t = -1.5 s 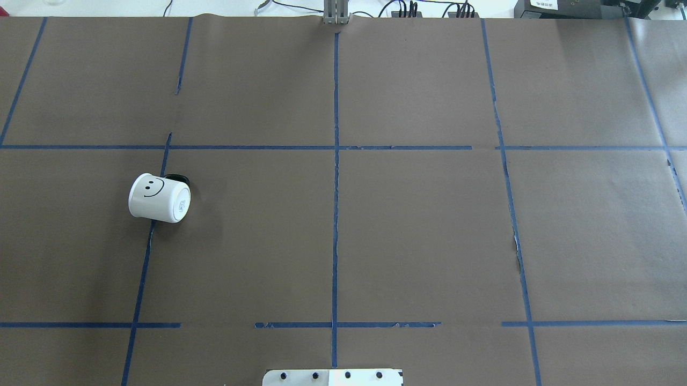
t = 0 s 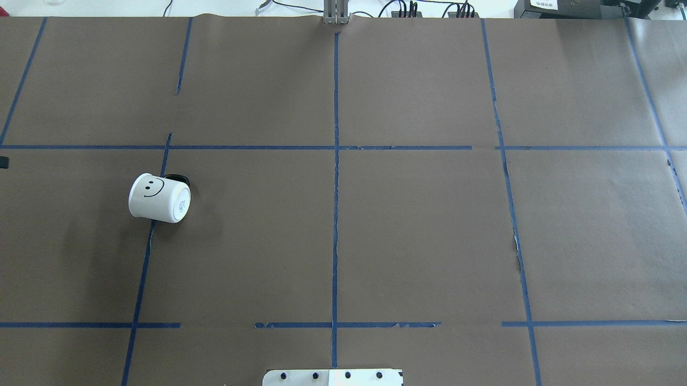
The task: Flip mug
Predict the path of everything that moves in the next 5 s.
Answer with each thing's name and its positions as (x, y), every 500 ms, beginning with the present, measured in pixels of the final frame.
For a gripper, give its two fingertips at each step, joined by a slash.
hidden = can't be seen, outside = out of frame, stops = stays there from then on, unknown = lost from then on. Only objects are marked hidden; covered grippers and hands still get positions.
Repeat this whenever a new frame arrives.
white smiley mug with black handle: (160, 198) (160, 198) (160, 198) (160, 198) (161, 199) (172, 202) (196, 183) (230, 173) (272, 159) (295, 175) (317, 191)
robot's left gripper: outside/(2, 164) (39, 186)/(69, 181) (101, 180)/(117, 178) (128, 189)/(139, 190) (149, 191)/(158, 191) (175, 203)/(176, 202) (200, 178)/(200, 177) (239, 166)/(240, 165) (294, 150)/(295, 149) (338, 184)/(340, 184) (348, 200)/(350, 200)

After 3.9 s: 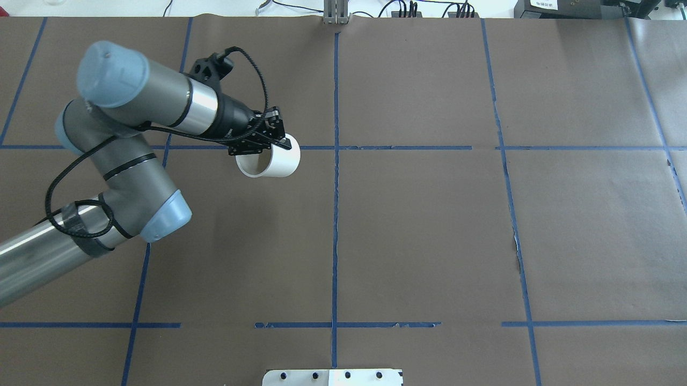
white smiley mug with black handle: (268, 157) (291, 172) (314, 188) (330, 199) stops
robot's left gripper: (287, 149)/(288, 148) (331, 181)/(333, 180) (350, 199)/(352, 198) (333, 201)/(354, 199) (264, 155)/(310, 156) (79, 97)/(124, 114) outside outside stops

